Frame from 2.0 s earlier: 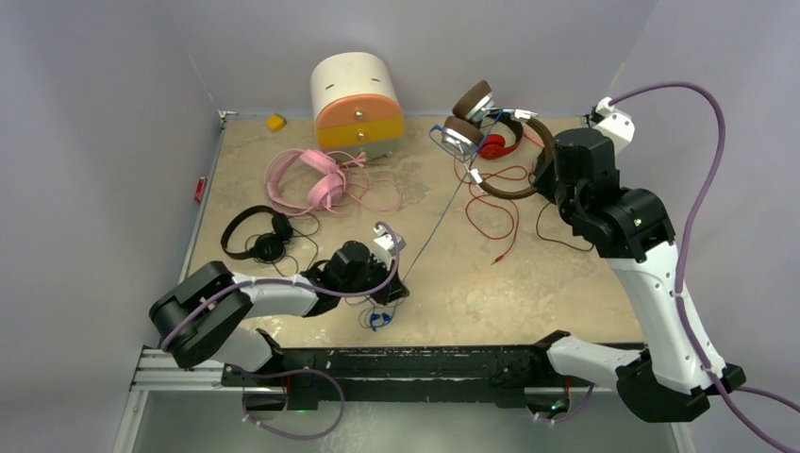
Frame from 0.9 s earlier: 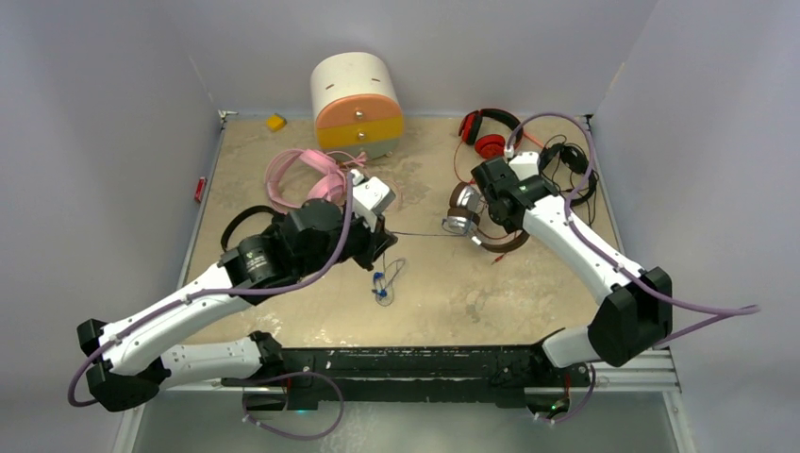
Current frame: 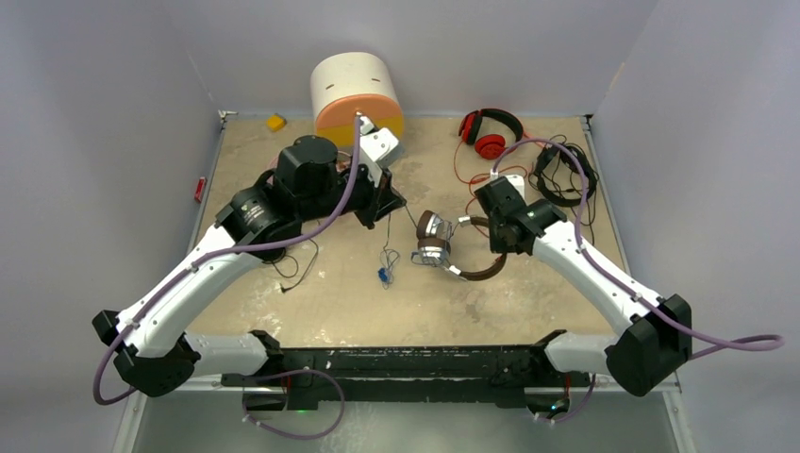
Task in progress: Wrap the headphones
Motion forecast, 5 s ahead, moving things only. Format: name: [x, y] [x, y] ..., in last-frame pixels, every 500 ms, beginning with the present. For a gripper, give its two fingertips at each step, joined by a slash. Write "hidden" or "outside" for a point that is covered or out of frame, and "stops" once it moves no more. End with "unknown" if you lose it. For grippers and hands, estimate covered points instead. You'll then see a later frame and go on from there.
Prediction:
brown headphones with blue cable: [459, 247] [472, 186] [479, 193] [467, 224] [455, 255] [458, 260] [443, 271] [439, 267] [443, 228] [450, 189] [456, 155]
robot's left gripper: [405, 199]/[406, 201] [399, 246]/[400, 248] [407, 247]/[407, 249] [407, 204]/[407, 206] [388, 169]/[390, 171] [384, 154]/[386, 156] [395, 146]/[396, 147] [401, 185]/[402, 185] [405, 229]/[408, 232] [416, 244]/[419, 249] [420, 282]/[420, 283]
robot's right gripper: [505, 244]/[505, 244] [518, 201]/[518, 201] [524, 208]/[524, 208] [506, 229]/[506, 229] [496, 247]/[496, 247] [506, 250]/[506, 250] [486, 259]/[486, 259] [485, 252]/[485, 252] [490, 212]/[490, 212] [488, 180]/[488, 180] [514, 160]/[514, 160]

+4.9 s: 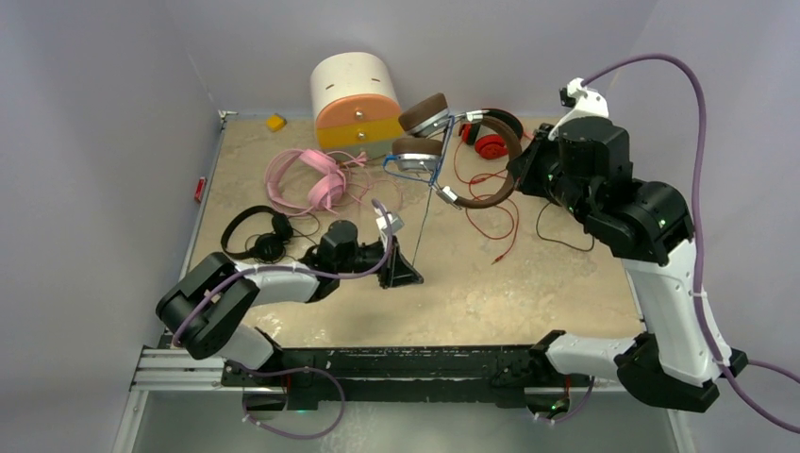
brown headphones with blue cable: [455, 154] [462, 160] [469, 166] [474, 183] [462, 225] [448, 259] [434, 274] [430, 268] [433, 243] [427, 212] [421, 193]
robot's left gripper: [423, 278]/[423, 279] [408, 291]/[408, 292] [416, 315]/[417, 316] [417, 293]/[418, 295] [401, 241]/[403, 242] [398, 208]/[399, 210] [396, 183]/[397, 185] [399, 197]/[400, 198] [396, 216]/[402, 220] [390, 226]/[410, 239] [395, 242]/[409, 261]
robot's right gripper: [513, 162]/[513, 162] [517, 158]/[517, 158] [522, 177]/[522, 177] [526, 194]/[526, 194] [513, 235]/[513, 235] [492, 253]/[492, 253] [476, 263]/[476, 263] [473, 250]/[473, 250] [482, 228]/[482, 228] [477, 197]/[477, 197] [475, 183]/[475, 183]

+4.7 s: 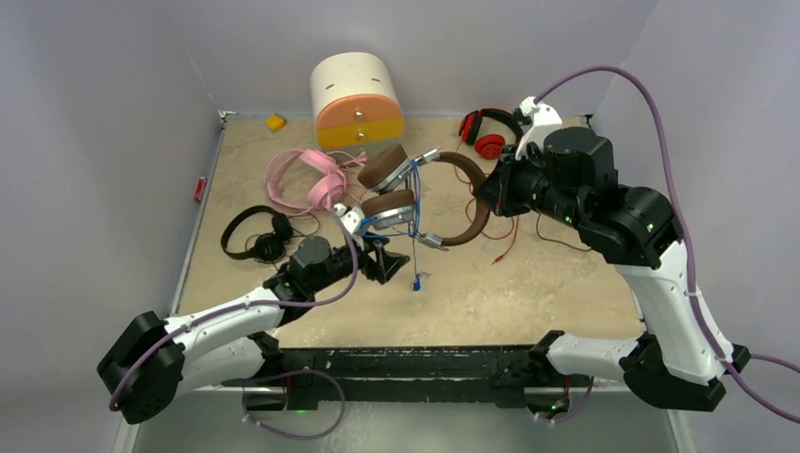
brown headphones with blue cable: [424, 196] [418, 190] [413, 184] [432, 178] [452, 172] [454, 193] [437, 241] [426, 275] [423, 274] [419, 254] [414, 238]
robot's left gripper: [391, 239]/[408, 256] [398, 239]/[411, 257] [394, 223]/[411, 237] [413, 239]/[414, 240] [417, 278]/[418, 279] [410, 265]/[411, 266] [388, 227]/[390, 230] [391, 216]/[393, 220] [373, 215]/[385, 223] [351, 234]/[369, 243] [377, 254]/[388, 271]
robot's right gripper: [477, 188]/[477, 188] [469, 182]/[469, 182] [466, 178]/[466, 178] [489, 165]/[489, 165] [509, 158]/[509, 158] [509, 186]/[509, 186] [474, 227]/[474, 227] [467, 264]/[467, 264] [469, 261]/[469, 261] [468, 237]/[468, 237] [466, 216]/[466, 216]

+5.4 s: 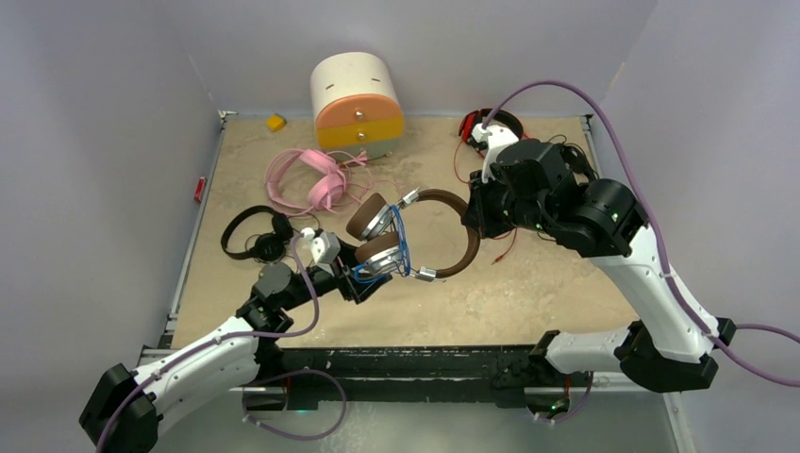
brown headphones with blue cable: [412, 235] [412, 233] [411, 232] [423, 206] [432, 179] [454, 165] [451, 184] [439, 223] [424, 256] [420, 274] [425, 277]
robot's left gripper: [380, 254]/[391, 274] [380, 246]/[396, 270] [401, 244]/[405, 253] [400, 257]/[402, 263] [399, 268]/[402, 274] [411, 294]/[413, 299] [426, 289]/[430, 294] [416, 244]/[421, 250] [408, 217]/[413, 225] [398, 223]/[406, 233] [391, 219]/[404, 230]
robot's right gripper: [465, 217]/[465, 217] [464, 215]/[464, 215] [462, 214]/[462, 214] [484, 182]/[484, 182] [491, 160]/[491, 160] [513, 150]/[513, 150] [496, 177]/[496, 177] [486, 214]/[486, 214] [459, 250]/[459, 250] [461, 257]/[461, 257] [472, 266]/[472, 266]

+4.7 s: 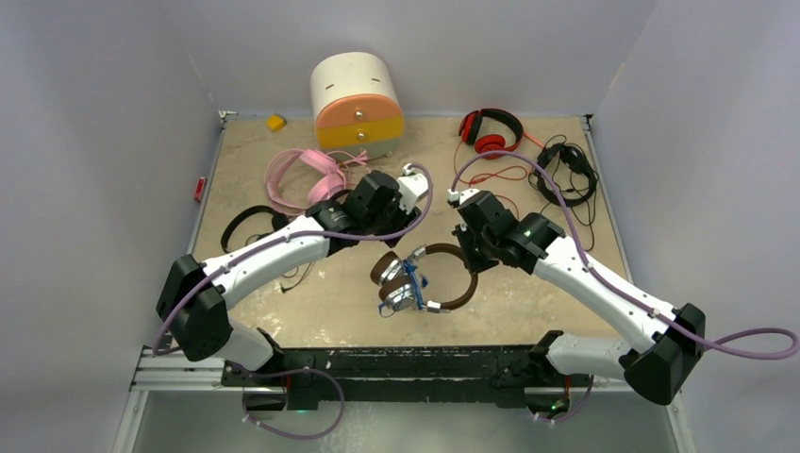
brown headphones with blue cable: [424, 278] [426, 277] [423, 285] [417, 286] [416, 263] [417, 257] [417, 258] [418, 258] [424, 263] [468, 297] [490, 305]
robot's left gripper: [393, 220]/[405, 232] [386, 223]/[400, 233] [351, 230]/[371, 235] [331, 240]/[356, 241] [334, 238]/[358, 240] [343, 241]/[368, 243] [350, 246]/[374, 249] [363, 241]/[384, 244] [385, 241]/[404, 244] [443, 277]/[458, 280] [461, 274]/[485, 278]
robot's right gripper: [467, 263]/[467, 263] [471, 264]/[471, 264] [464, 271]/[464, 271] [459, 283]/[459, 283] [456, 265]/[456, 265] [451, 251]/[475, 255] [463, 246]/[492, 247] [463, 252]/[490, 252] [461, 254]/[487, 254] [478, 247]/[506, 250] [488, 246]/[512, 251]

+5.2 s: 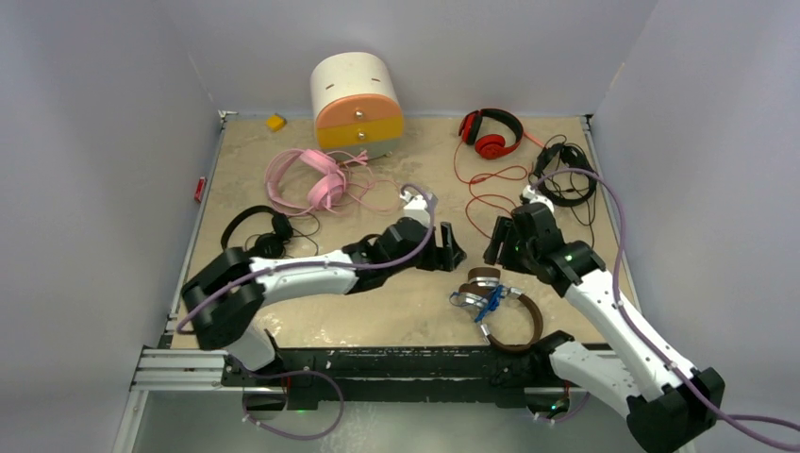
brown headphones with blue cable: [499, 308] [499, 308] [506, 303] [529, 289] stops
robot's left gripper: [440, 252]/[465, 256] [402, 266]/[425, 272] [388, 271]/[411, 277] [378, 273]/[402, 279] [363, 271]/[388, 276] [347, 275]/[377, 283] [330, 261]/[368, 266] [314, 261]/[352, 261] [314, 262]/[352, 262] [321, 262]/[358, 262] [322, 263]/[359, 263]
robot's right gripper: [486, 255]/[509, 260] [511, 298]/[511, 298] [520, 312]/[520, 312] [543, 276]/[543, 276] [554, 241]/[569, 257] [532, 201]/[563, 221] [488, 193]/[519, 204] [466, 183]/[495, 193] [471, 171]/[497, 178] [440, 158]/[464, 158] [425, 196]/[425, 196]

